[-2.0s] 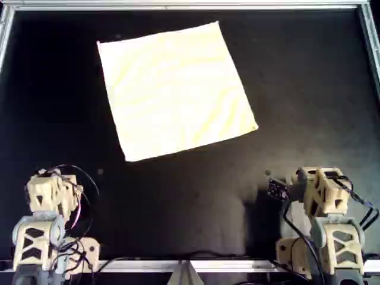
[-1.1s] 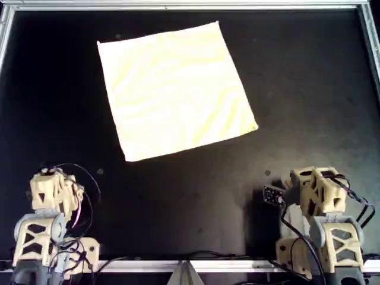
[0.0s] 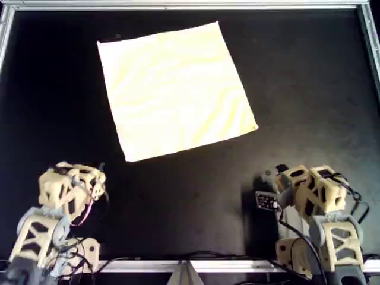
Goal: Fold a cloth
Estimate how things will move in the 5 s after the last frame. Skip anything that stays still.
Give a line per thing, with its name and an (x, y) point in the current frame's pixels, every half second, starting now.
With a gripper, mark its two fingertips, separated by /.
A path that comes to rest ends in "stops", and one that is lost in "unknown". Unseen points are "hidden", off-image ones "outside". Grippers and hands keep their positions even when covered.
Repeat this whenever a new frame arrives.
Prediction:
pale yellow cloth: (175, 91) (175, 91) (175, 91) (175, 91) (175, 91) (175, 91) (175, 91) (175, 91) (176, 92) (180, 101) (183, 109)
left gripper: (90, 164)/(103, 163) (108, 166)/(122, 170) (120, 163)/(137, 171) (120, 152)/(134, 161) (123, 149)/(135, 157) (126, 148)/(136, 154) (128, 148)/(135, 153) (129, 148)/(134, 151) (130, 150)/(133, 152) (126, 156)/(129, 158) (122, 161)/(125, 163)
right gripper: (276, 167)/(281, 165) (269, 158)/(274, 151) (264, 145)/(268, 135) (250, 136)/(256, 126) (247, 128)/(253, 121) (246, 125)/(250, 119) (246, 125)/(249, 120) (246, 125)/(249, 121) (246, 128)/(249, 125) (249, 146)/(251, 143) (251, 159)/(254, 156)

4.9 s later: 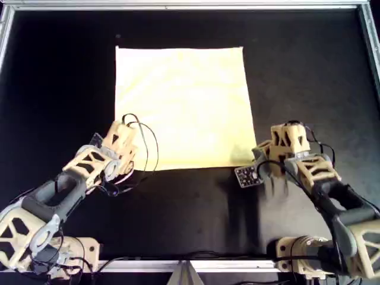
pale yellow cloth: (183, 109) (183, 106) (182, 97) (181, 87) (179, 78) stops
left gripper: (122, 162)/(125, 163) (123, 159)/(126, 161) (121, 127)/(124, 128) (119, 95)/(123, 96) (118, 63)/(121, 64) (118, 65)/(123, 66) (113, 63)/(125, 66) (111, 62)/(124, 64) (90, 53)/(106, 56) (47, 85)/(67, 89) (40, 123)/(58, 125)
right gripper: (251, 161)/(254, 158) (252, 149)/(255, 146) (248, 121)/(251, 118) (244, 92)/(247, 89) (240, 64)/(243, 61) (238, 67)/(241, 62) (238, 68)/(240, 58) (238, 66)/(240, 56) (254, 68)/(256, 57) (287, 105)/(290, 90) (297, 136)/(302, 121)

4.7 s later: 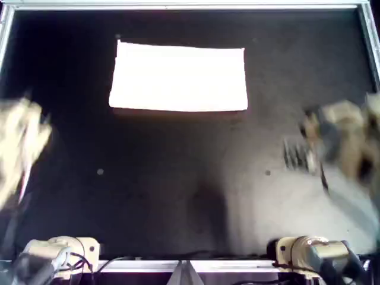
left gripper: (28, 110)/(49, 115) (48, 131)/(64, 131) (62, 145)/(75, 141) (68, 145)/(82, 142) (74, 146)/(88, 143) (84, 137)/(99, 136) (101, 113)/(115, 116) (108, 102)/(122, 105) (111, 99)/(123, 102) (115, 100)/(121, 101) (116, 99)/(120, 101)
right gripper: (301, 129)/(306, 111) (294, 141)/(299, 128) (286, 149)/(290, 138) (276, 149)/(280, 138) (266, 149)/(269, 138) (255, 142)/(258, 131) (245, 123)/(248, 113) (239, 109)/(243, 99) (235, 107)/(239, 97) (235, 105)/(237, 98) (235, 103)/(236, 99)

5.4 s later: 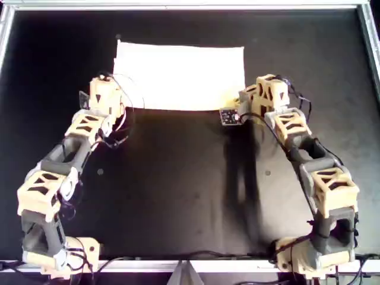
pale yellow cloth: (179, 78) (179, 87) (180, 100) (181, 112) (184, 120) (186, 123) stops
left gripper: (116, 99)/(120, 100) (114, 108)/(118, 110) (113, 123)/(117, 124) (112, 135)/(117, 137) (108, 143)/(116, 146) (98, 149)/(113, 152) (87, 146)/(101, 143) (84, 144)/(96, 140) (81, 141)/(92, 138) (82, 143)/(93, 139) (83, 144)/(94, 141)
right gripper: (235, 102)/(236, 99) (237, 112)/(239, 109) (240, 125)/(241, 122) (243, 136)/(245, 133) (247, 147)/(249, 142) (252, 155)/(254, 145) (260, 157)/(262, 147) (263, 153)/(267, 144) (267, 149)/(272, 141) (258, 150)/(262, 141) (249, 151)/(253, 141)

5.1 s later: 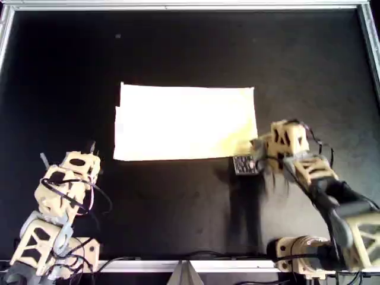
pale yellow cloth: (186, 123) (186, 123) (187, 123) (185, 123) (176, 124) (157, 127) (153, 128) stops
left gripper: (84, 144)/(94, 141) (84, 144)/(94, 141) (84, 144)/(94, 141) (84, 144)/(94, 141) (84, 144)/(94, 141) (84, 144)/(94, 142) (84, 144)/(94, 142) (84, 144)/(94, 142) (84, 144)/(94, 142) (84, 144)/(94, 142) (69, 144)/(80, 140)
right gripper: (247, 151)/(251, 141) (247, 147)/(249, 142) (247, 146)/(249, 142) (245, 139)/(246, 136) (213, 129)/(215, 125) (145, 129)/(147, 126) (129, 131)/(132, 127) (127, 133)/(130, 129) (164, 136)/(167, 128) (228, 139)/(230, 126) (289, 138)/(293, 131)

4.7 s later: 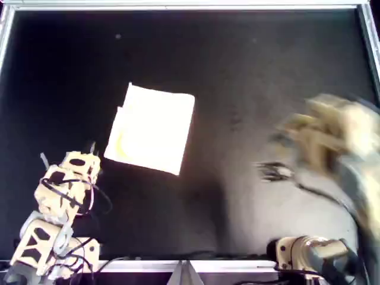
left gripper: (84, 144)/(94, 142) (60, 143)/(70, 139) (58, 146)/(68, 142) (61, 158)/(70, 156) (65, 169)/(72, 169) (66, 176)/(72, 175) (67, 182)/(72, 182) (67, 186)/(72, 186) stops
right gripper: (270, 145)/(273, 135) (301, 134)/(306, 129) (299, 135)/(303, 132) (295, 149)/(300, 146) (292, 163)/(297, 160) (291, 166)/(295, 163) (289, 169)/(294, 166) stops

